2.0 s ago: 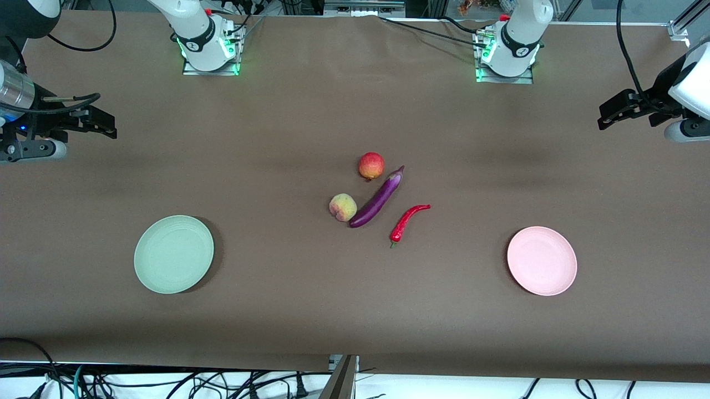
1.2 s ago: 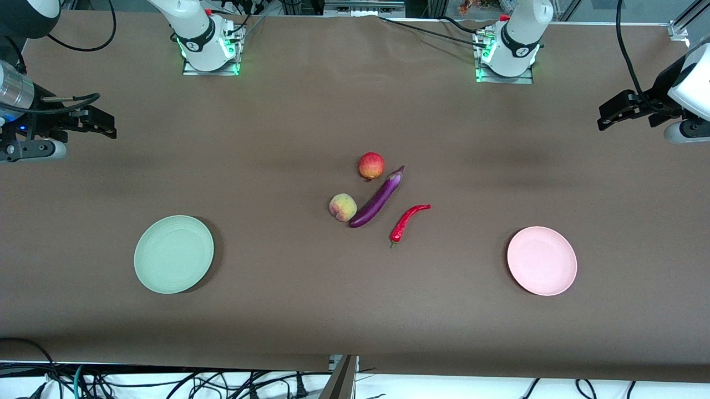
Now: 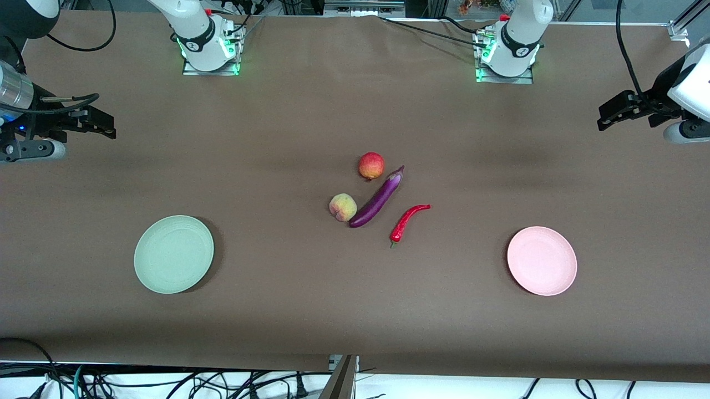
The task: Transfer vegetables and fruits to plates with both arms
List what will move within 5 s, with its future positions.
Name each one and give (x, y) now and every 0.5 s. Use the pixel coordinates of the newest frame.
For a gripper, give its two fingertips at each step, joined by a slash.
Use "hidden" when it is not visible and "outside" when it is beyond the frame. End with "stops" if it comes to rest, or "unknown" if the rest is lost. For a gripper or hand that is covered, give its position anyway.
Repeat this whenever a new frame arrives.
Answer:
robot's left gripper: (600, 126)/(647, 122) (598, 126)/(645, 123) (597, 126)/(644, 123) (600, 135)/(648, 132) (603, 145)/(650, 141) (604, 146)/(650, 142) (599, 149)/(645, 145) (574, 151)/(617, 148) (542, 159)/(578, 158) (456, 173)/(490, 171) (413, 198)/(446, 196)
robot's right gripper: (68, 139)/(112, 135) (68, 139)/(112, 136) (68, 139)/(113, 136) (68, 139)/(113, 136) (67, 139)/(112, 136) (68, 140)/(113, 136) (102, 151)/(144, 144) (130, 151)/(171, 142) (201, 161)/(241, 160) (278, 181)/(312, 184) (301, 197)/(332, 200)

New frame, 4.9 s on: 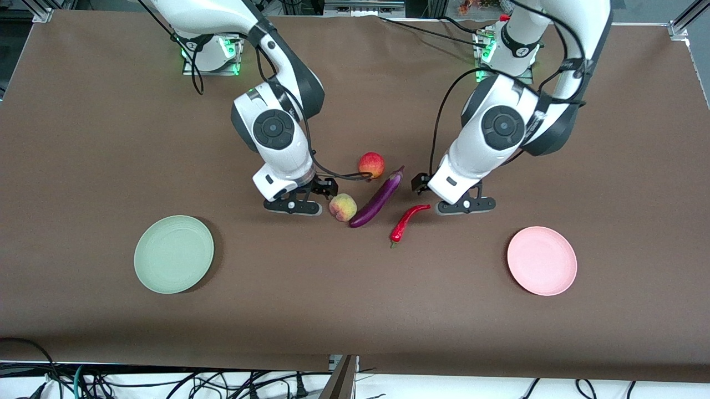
yellow-green peach: (343, 207) (343, 207) (343, 207) (344, 207) (346, 208) (347, 210) (346, 213) (329, 217) (254, 231) (181, 240) (168, 252)
red chili pepper: (407, 222) (407, 222) (407, 222) (407, 222) (427, 234) hidden (555, 242) (558, 238) (552, 245) (554, 256) (554, 259)
robot's left gripper: (418, 192)/(451, 190) (406, 216)/(437, 217) (398, 225)/(427, 227) (389, 221)/(413, 225) (412, 237)/(420, 238) (469, 243)/(477, 245) (564, 245)/(572, 248) (545, 243)/(552, 245) (541, 249)/(548, 252) (543, 260)/(554, 263) (530, 251)/(559, 261)
robot's right gripper: (295, 194)/(327, 197) (307, 206)/(337, 208) (316, 202)/(345, 205) (325, 197)/(353, 200) (328, 199)/(356, 202) (330, 203)/(358, 205) (335, 207)/(359, 209) (319, 211)/(344, 211) (231, 230)/(257, 222) (161, 243)/(188, 231) (149, 254)/(175, 243)

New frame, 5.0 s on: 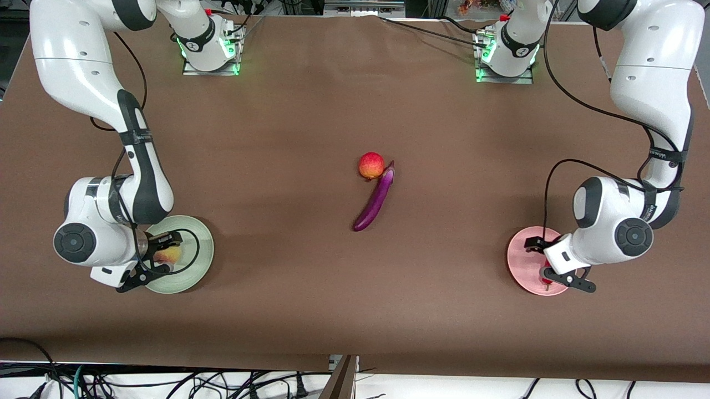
yellow-green peach: (167, 253) (170, 252) (167, 231) hidden hidden (176, 231) stops
purple eggplant: (375, 198) (375, 198) (375, 198) (377, 200) (385, 207) (414, 225) (499, 233) (541, 234) (536, 246) (547, 255) (547, 253)
robot's left gripper: (528, 250)/(558, 260) (466, 224)/(496, 228) (412, 211)/(441, 212) (374, 198)/(403, 197) (370, 205)/(393, 205) (407, 229)/(419, 231) (491, 236)/(503, 239) (531, 238)/(542, 241) (527, 250)/(537, 252) (529, 255)/(553, 260) (538, 258)/(570, 265)
robot's right gripper: (149, 254)/(175, 243) (148, 256)/(178, 244) (171, 245)/(200, 235) (220, 228)/(247, 224) (252, 217)/(280, 213) (277, 208)/(307, 208) (341, 184)/(371, 185) (349, 175)/(378, 177) (356, 170)/(384, 172) (361, 172)/(384, 173) (363, 173)/(383, 174)

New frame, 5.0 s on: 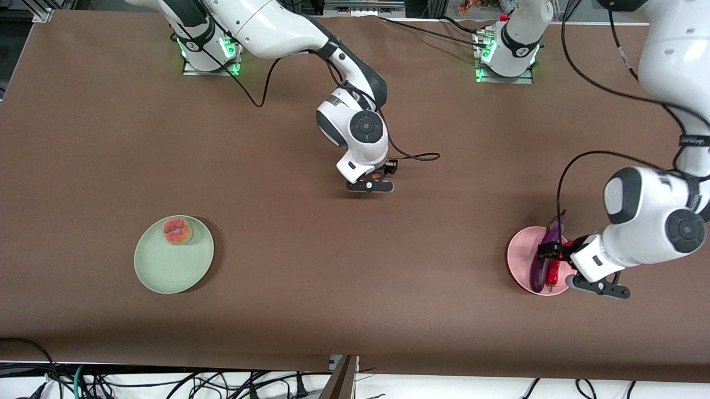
red pomegranate: (372, 166) (375, 165) (378, 163) hidden hidden hidden (170, 252) (169, 253) (169, 256) stops
robot's left gripper: (539, 256)/(571, 264) (587, 209)/(630, 217) (621, 151)/(670, 155) (620, 145)/(667, 148) (610, 134)/(656, 134) (613, 131)/(660, 131) (631, 135)/(679, 135) (621, 133)/(668, 134) (612, 129)/(659, 132) stops
robot's right gripper: (363, 173)/(383, 174) (358, 172)/(386, 173) (363, 166)/(390, 165) (362, 168)/(386, 168) (290, 206)/(317, 202) (199, 243)/(227, 232) (156, 258)/(182, 244) (145, 267)/(171, 252) (154, 266)/(181, 251) (148, 259)/(178, 244) (125, 218)/(163, 211)

